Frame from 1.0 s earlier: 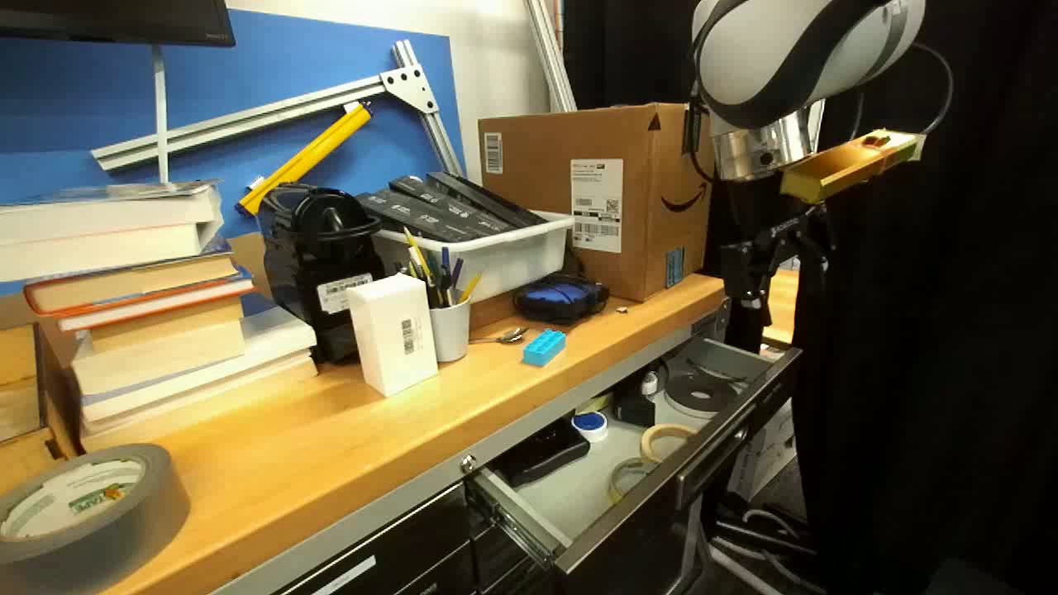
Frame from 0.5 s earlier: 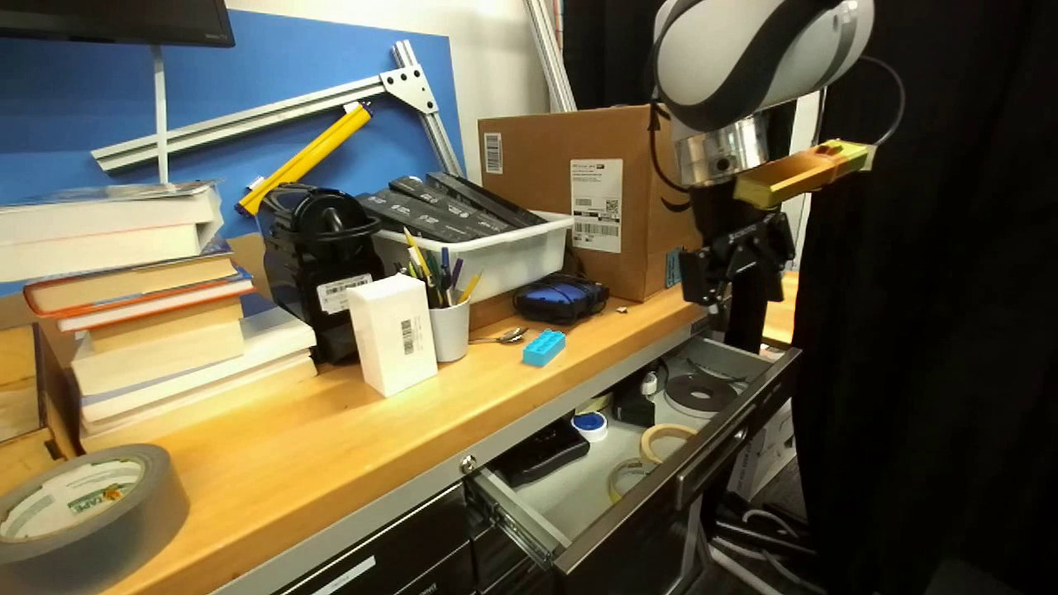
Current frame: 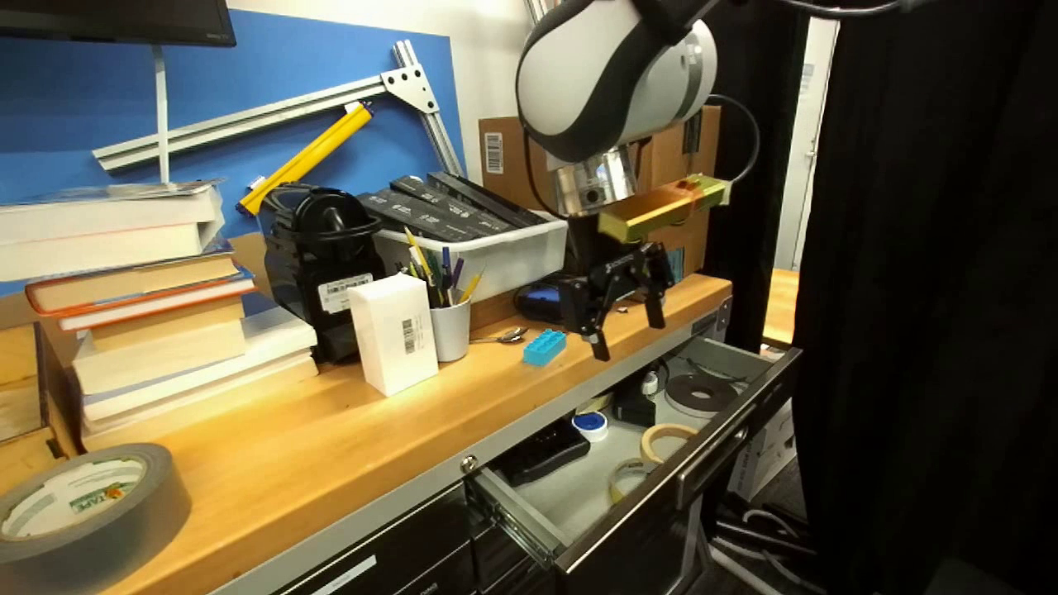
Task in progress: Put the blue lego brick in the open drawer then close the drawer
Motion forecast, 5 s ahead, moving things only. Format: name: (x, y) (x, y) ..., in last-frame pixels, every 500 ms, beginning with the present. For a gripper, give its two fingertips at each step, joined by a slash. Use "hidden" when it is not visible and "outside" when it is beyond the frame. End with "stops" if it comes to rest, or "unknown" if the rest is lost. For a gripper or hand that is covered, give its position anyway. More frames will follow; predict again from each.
blue lego brick: (544, 347) (544, 347) (544, 347) (554, 346) (676, 357) (696, 415) (673, 438) (666, 434) (647, 423) (628, 412) hidden
grey metal drawer with black front: (638, 443) (638, 443) (638, 443) (638, 443) (638, 443) (638, 443) (638, 443) (633, 441) (618, 435) (603, 429) (593, 423)
gripper: (656, 328)/(607, 358) (594, 345)/(536, 367) (577, 350)/(515, 364) (569, 357)/(535, 362) (697, 367)/(671, 377) (719, 424)/(694, 433) (757, 394)/(701, 417) (837, 384)/(793, 424) (830, 424)/(799, 482) (774, 444)/(721, 487) (711, 470)/(645, 486)

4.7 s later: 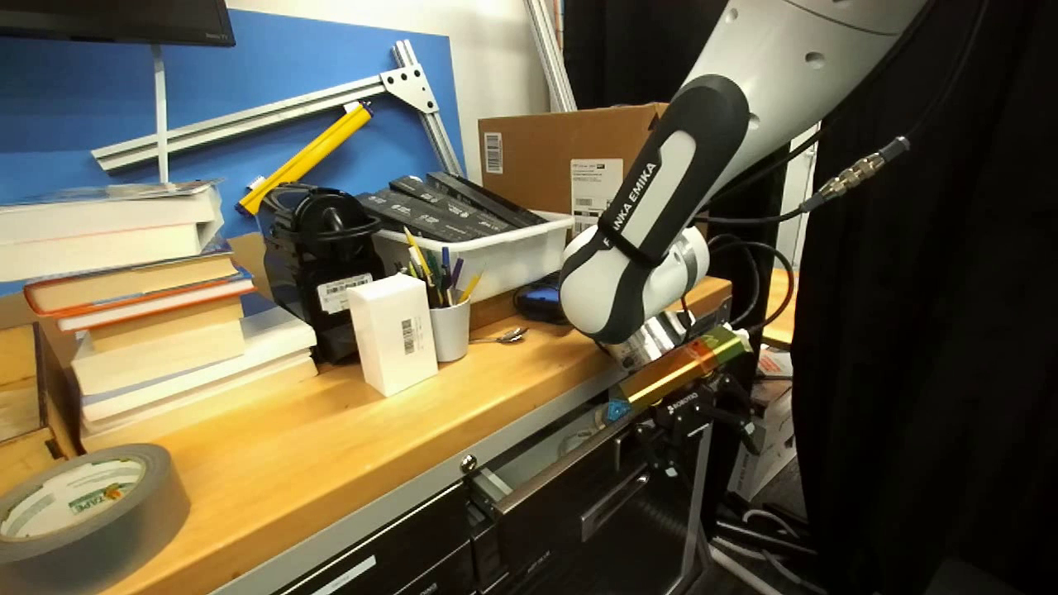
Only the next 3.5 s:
grey metal drawer with black front: (598, 426) (590, 421) (584, 416) (584, 416) (582, 415) stops
gripper: (752, 454)/(694, 488) (697, 464)/(632, 482) (661, 470)/(588, 467) (659, 474)/(587, 471) (662, 448)/(598, 450) (647, 453)/(586, 442) (697, 433)/(633, 433) (746, 348)/(689, 368)

